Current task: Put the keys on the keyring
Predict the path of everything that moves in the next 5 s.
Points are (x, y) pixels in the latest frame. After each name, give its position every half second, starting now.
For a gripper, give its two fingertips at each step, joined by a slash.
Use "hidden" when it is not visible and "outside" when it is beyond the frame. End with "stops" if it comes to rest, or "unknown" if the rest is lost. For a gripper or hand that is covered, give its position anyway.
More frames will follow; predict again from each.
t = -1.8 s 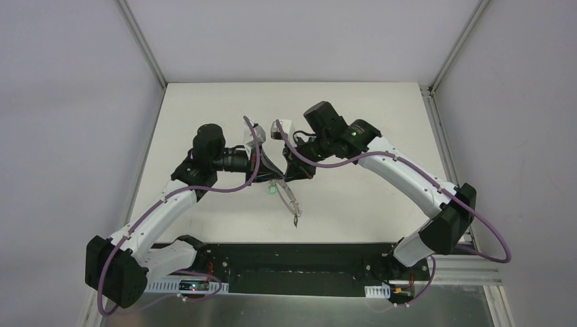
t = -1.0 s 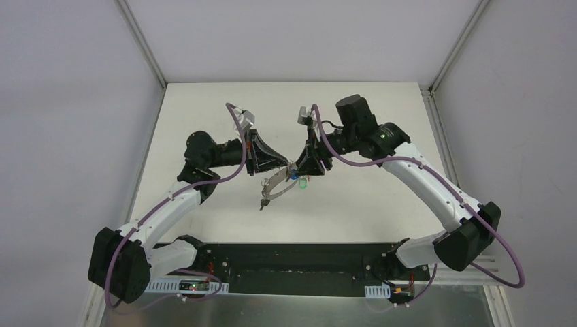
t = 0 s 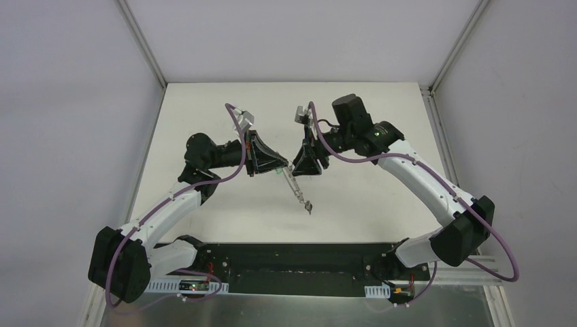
large metal keyring plate: (292, 182) (283, 180) (272, 180) (274, 180) (280, 183) (286, 186) (289, 189) (294, 183) (291, 172) (288, 166) (289, 163)
key with blue tag: hidden (286, 179) (283, 178) (285, 177) (290, 174) (291, 172) (289, 171) (292, 166) (297, 157) (298, 150) (298, 148)
key with green tag: (279, 172) hidden (308, 178) (300, 179) (295, 181) (287, 182) (273, 187) (272, 183) (289, 166) (307, 161) (308, 159)
key with black tag: (308, 207) (278, 210) (260, 198) (263, 199) (269, 209) (285, 217) (301, 213) (309, 200) (293, 200) (275, 187) (275, 185)
robot's left gripper: (287, 161)/(287, 161) (287, 161)/(287, 161) (287, 160)/(287, 160) (287, 161)/(287, 161) (285, 164)/(285, 164) (285, 169)/(285, 169) (285, 170)/(285, 170) (283, 163)/(285, 174) (277, 158)/(283, 168) (273, 156)/(283, 161) (284, 161)/(293, 161)
robot's right gripper: (292, 173)/(293, 165) (288, 175)/(288, 172) (287, 175)/(287, 175) (288, 175)/(288, 175) (295, 171)/(295, 171) (294, 169)/(294, 169) (292, 168)/(292, 168) (295, 164)/(295, 164) (301, 153)/(301, 153) (301, 146)/(301, 146) (302, 144)/(302, 144)

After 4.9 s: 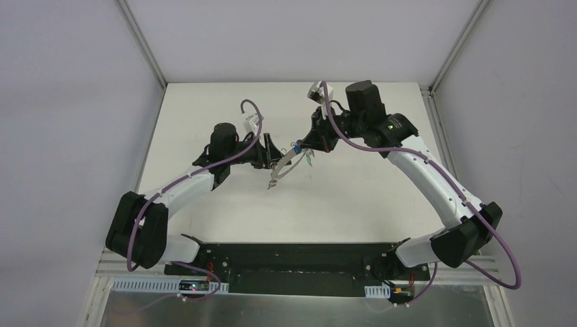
large metal keyring plate: (288, 163) (297, 163) (300, 162) (288, 168) (275, 174) (264, 176) (261, 173) (261, 172) (266, 172) (275, 171) (279, 169)
key with blue tag: (298, 148) (300, 145) (306, 148) (300, 160) (293, 172) (285, 180) (281, 178) (280, 178) (284, 178) (294, 174) (298, 172)
key with green tag: (309, 159) (299, 160) hidden hidden hidden hidden hidden hidden (264, 161) (270, 157) (272, 155)
key with black tag: (271, 184) (299, 194) (302, 200) (285, 199) (268, 198) (258, 197) (259, 196) (259, 195) (259, 195) (265, 192) (269, 192)
robot's left gripper: (282, 161)/(291, 161) (300, 168)/(306, 167) (307, 166)/(308, 165) (288, 164)/(290, 164) (273, 162)/(275, 162) (267, 158)/(267, 158) (247, 158)/(256, 160) (240, 168)/(255, 168) (249, 172)/(257, 170) (260, 173)/(263, 171) (264, 172)/(267, 169)
robot's right gripper: (301, 144)/(301, 144) (304, 142)/(304, 142) (309, 146)/(309, 146) (319, 157)/(319, 157) (319, 172)/(319, 171) (318, 180)/(322, 174) (320, 179)/(326, 171) (320, 179)/(327, 171) (321, 179)/(327, 171) (320, 182)/(326, 174) (305, 174)/(312, 169)

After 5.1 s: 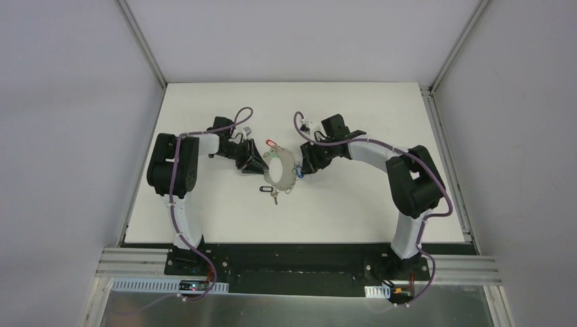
large metal keyring plate: (280, 168) (281, 166) (281, 164) (274, 156) (262, 143) (284, 163) (285, 167) (273, 170) (268, 170) (264, 168) (261, 164)
key with blue tag: (299, 172) (301, 171) (299, 171) (290, 161) (275, 145) (289, 184) (303, 179) (299, 183) (295, 182) (291, 179) (286, 175)
key with green tag: (273, 154) (277, 154) (278, 153) (271, 146) (258, 134) (285, 151) (288, 154) hidden hidden hidden hidden
key with red tag: (271, 144) (272, 143) (274, 142) hidden hidden hidden (302, 157) (291, 151) (290, 151) (287, 150) (284, 147)
key with black tag: (270, 191) (272, 191) (272, 191) (267, 183) (257, 169) (269, 187) (274, 186) (270, 190) (268, 191) (266, 189) (265, 186)
robot's left gripper: (264, 172)/(268, 169) (266, 170)/(271, 165) (269, 164)/(270, 161) (270, 160)/(270, 160) (253, 137)/(253, 137) (282, 156)/(282, 156) (275, 159)/(275, 159) (261, 164)/(261, 164) (254, 168)/(254, 167) (252, 151)/(252, 151) (241, 157)/(246, 156)
robot's right gripper: (302, 172)/(309, 168) (292, 168)/(299, 166) (292, 167)/(298, 166) (293, 166)/(299, 166) (307, 148)/(314, 147) (326, 141)/(334, 141) (333, 143)/(341, 143) (332, 143)/(340, 144) (332, 144)/(339, 144) (335, 148)/(343, 148) (338, 156)/(347, 155)

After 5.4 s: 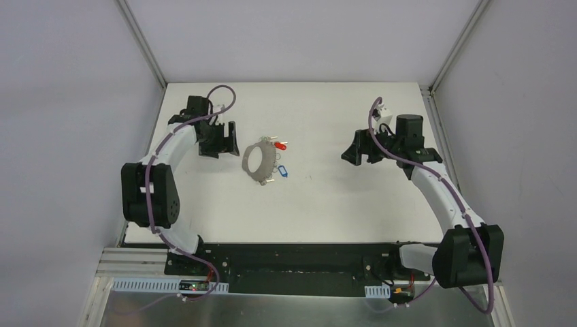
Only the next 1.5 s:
robot's left gripper: (219, 156)/(238, 154) (191, 152)/(218, 156) (183, 157)/(212, 162) (183, 160)/(212, 165)
robot's right gripper: (343, 155)/(360, 150) (353, 147)/(376, 143) (359, 147)/(383, 144) (359, 147)/(383, 143)

